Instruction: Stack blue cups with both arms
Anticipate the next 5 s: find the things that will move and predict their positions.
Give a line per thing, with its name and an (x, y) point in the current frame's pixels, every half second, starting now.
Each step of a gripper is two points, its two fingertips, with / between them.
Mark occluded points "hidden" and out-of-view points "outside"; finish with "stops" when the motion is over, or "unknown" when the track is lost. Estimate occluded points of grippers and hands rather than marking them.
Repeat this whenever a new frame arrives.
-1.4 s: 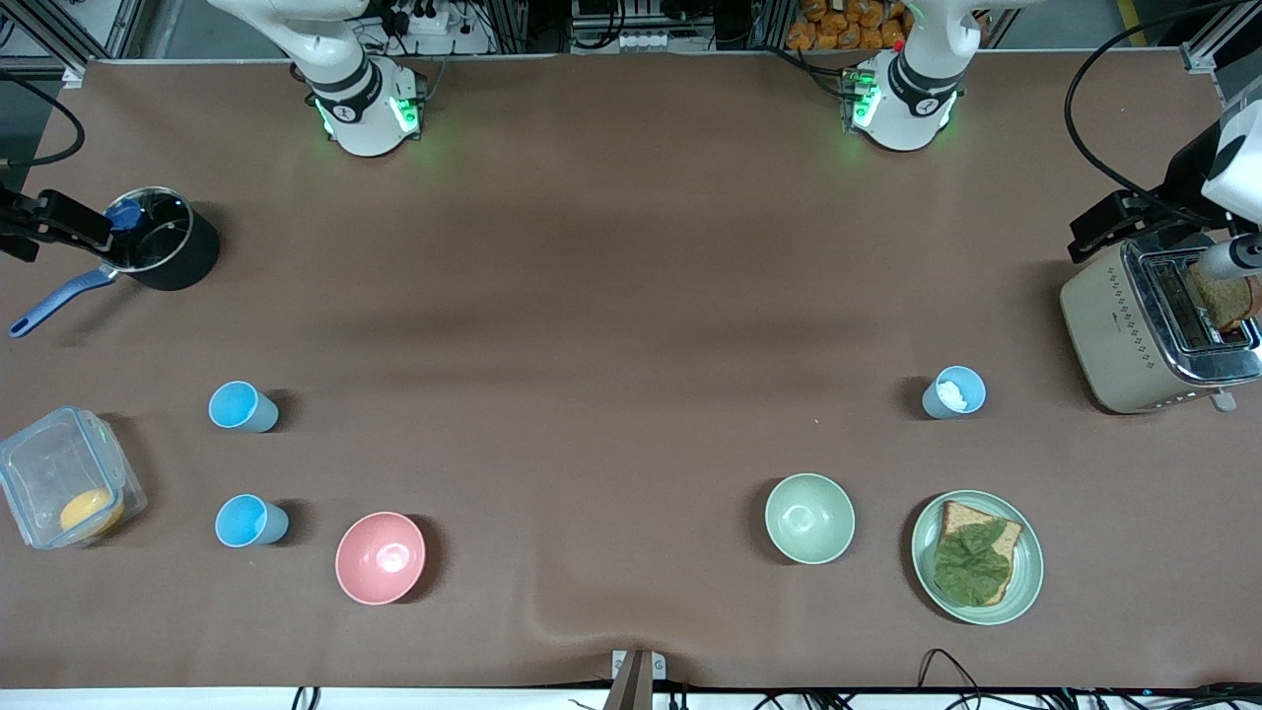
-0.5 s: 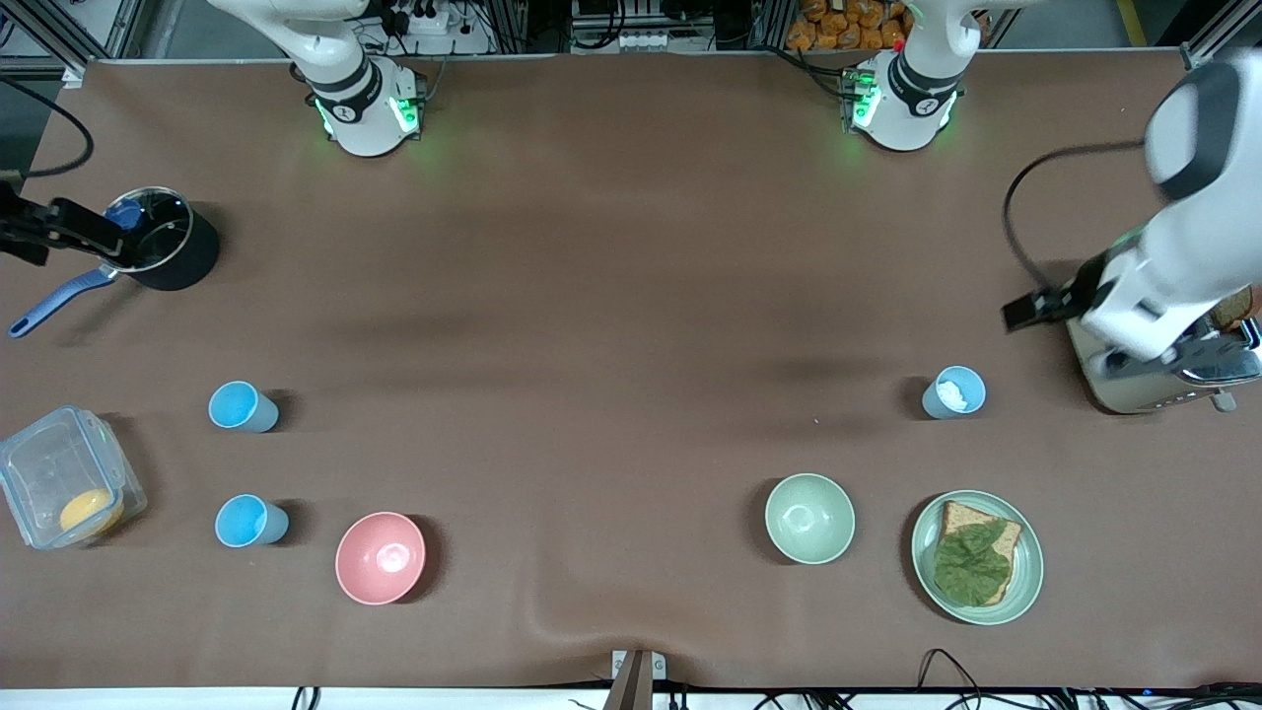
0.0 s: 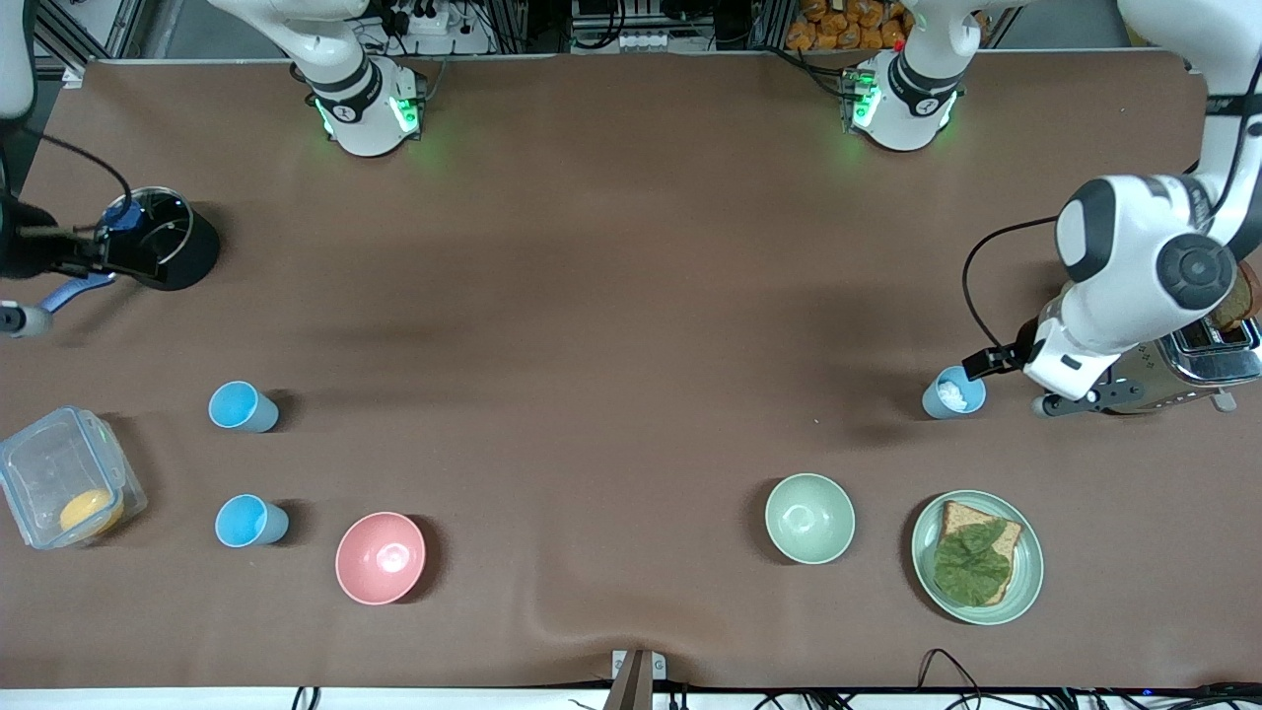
blue cup with white contents: (954, 392) (954, 392) (954, 392) (932, 387) (890, 377) (848, 367) (750, 339) (666, 325) (639, 330) (631, 331) (626, 333)
empty blue cup: (243, 406) (243, 406) (243, 406) (242, 403) (242, 398) (241, 393) (231, 374) (238, 318) (253, 278) (318, 267) (377, 269)
robot's left gripper: (973, 375)/(1029, 364) (964, 378)/(1016, 368) (970, 383)/(1011, 375) (975, 382)/(984, 380) (965, 388)/(967, 388) (906, 371)/(908, 370) (763, 328)/(765, 327) (676, 311)/(678, 310) (655, 318)/(656, 317) (645, 317)/(647, 316) (638, 321)/(646, 316)
robot's right gripper: (90, 271)/(162, 274) (123, 352)/(181, 362) (177, 380)/(228, 389) (195, 384)/(243, 394) (226, 388)/(240, 391) (229, 391)/(234, 392) (215, 371)/(217, 372) (224, 319)/(226, 319) (225, 273)/(228, 273) (313, 267)/(316, 267) (360, 267)/(363, 267)

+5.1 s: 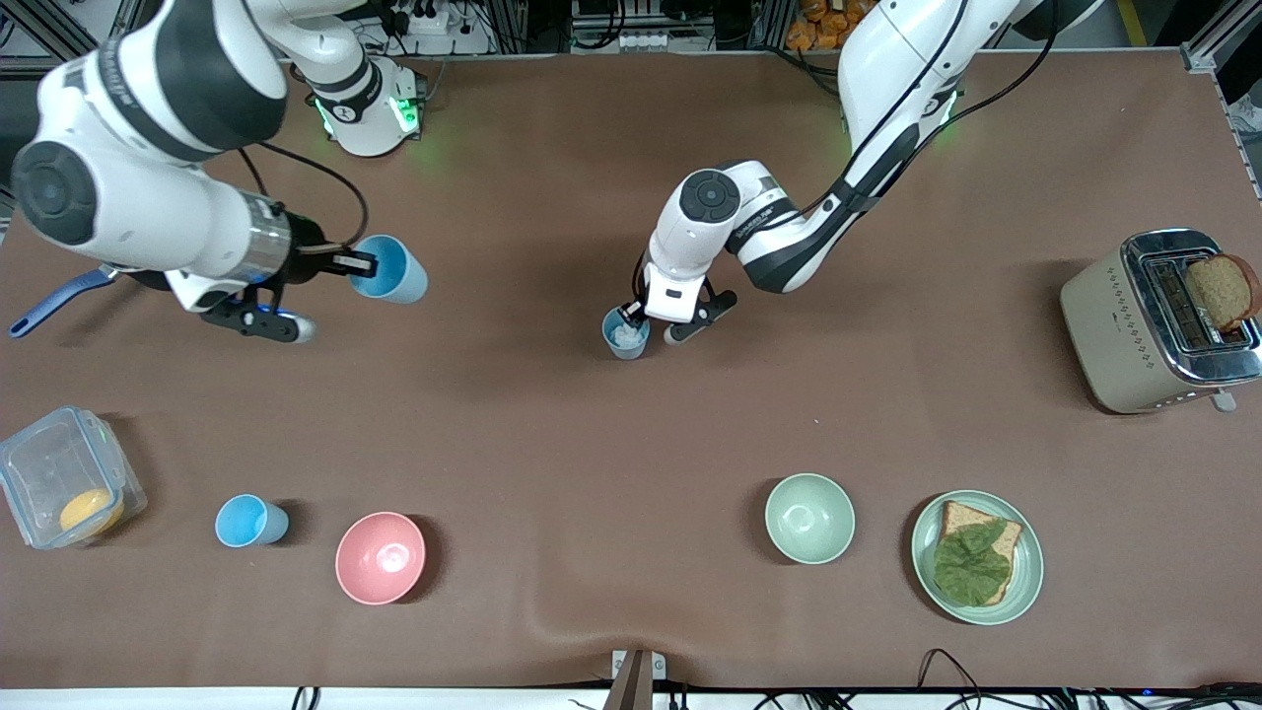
empty blue cup: (388, 270) (460, 274) (532, 278) (592, 289) (619, 298) (625, 303) (627, 309) (625, 318) stops
robot's left gripper: (635, 324)/(649, 315) (646, 343)/(687, 312) (696, 343)/(741, 306) (847, 367)/(903, 337) (916, 336)/(980, 307) (1010, 284)/(1089, 263) (1044, 283)/(1124, 266) (1035, 279)/(1113, 263) stops
robot's right gripper: (371, 266)/(374, 267) (412, 275)/(415, 276) (515, 273)/(517, 274) (580, 282)/(582, 284) (601, 294)/(603, 295) (608, 297)/(610, 298) (611, 301)/(613, 303) (606, 308)/(611, 311) (567, 306)/(608, 327) (390, 334)/(446, 350) (223, 336)/(286, 332)

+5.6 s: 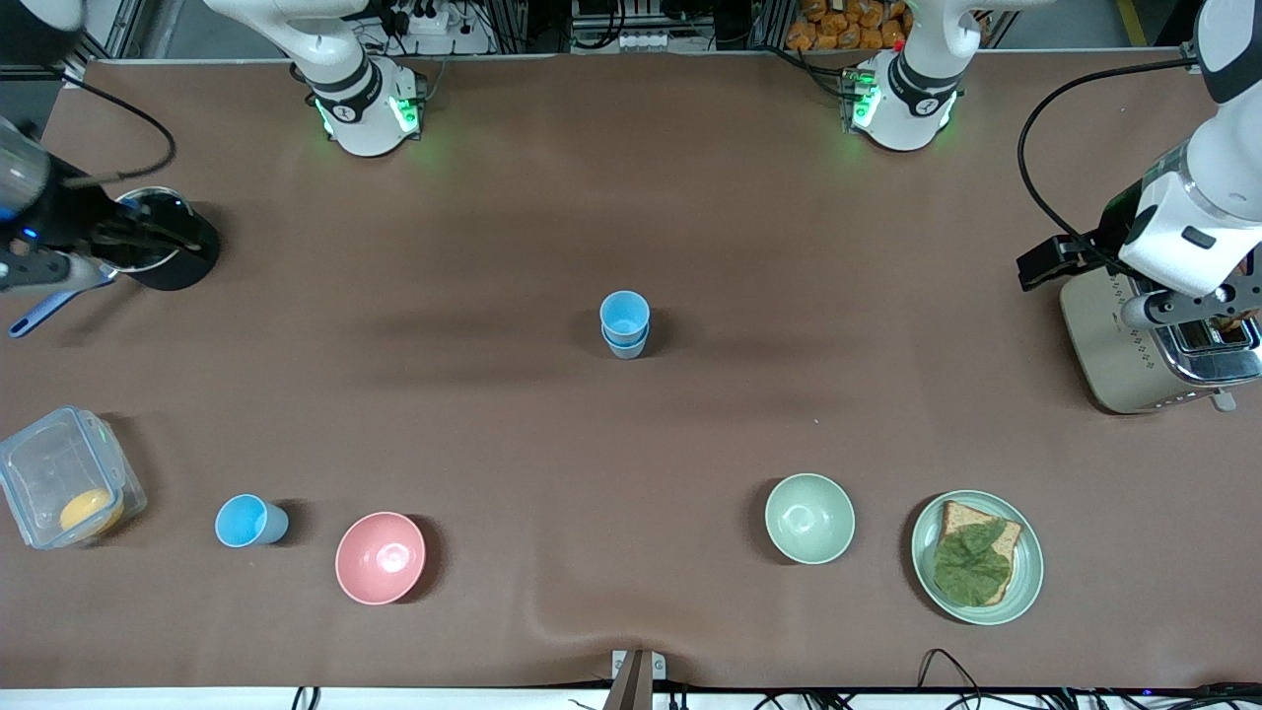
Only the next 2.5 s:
robot's left gripper: (1026, 284)/(1104, 269) (1027, 286)/(1105, 270) (1037, 285)/(1116, 269) (1041, 283)/(1120, 267) (1047, 266)/(1128, 249) (1050, 256)/(1131, 239)
robot's right gripper: (131, 260)/(205, 254) (90, 249)/(168, 247) (93, 250)/(169, 248) (93, 248)/(170, 247) (95, 245)/(171, 244) (102, 236)/(178, 235)

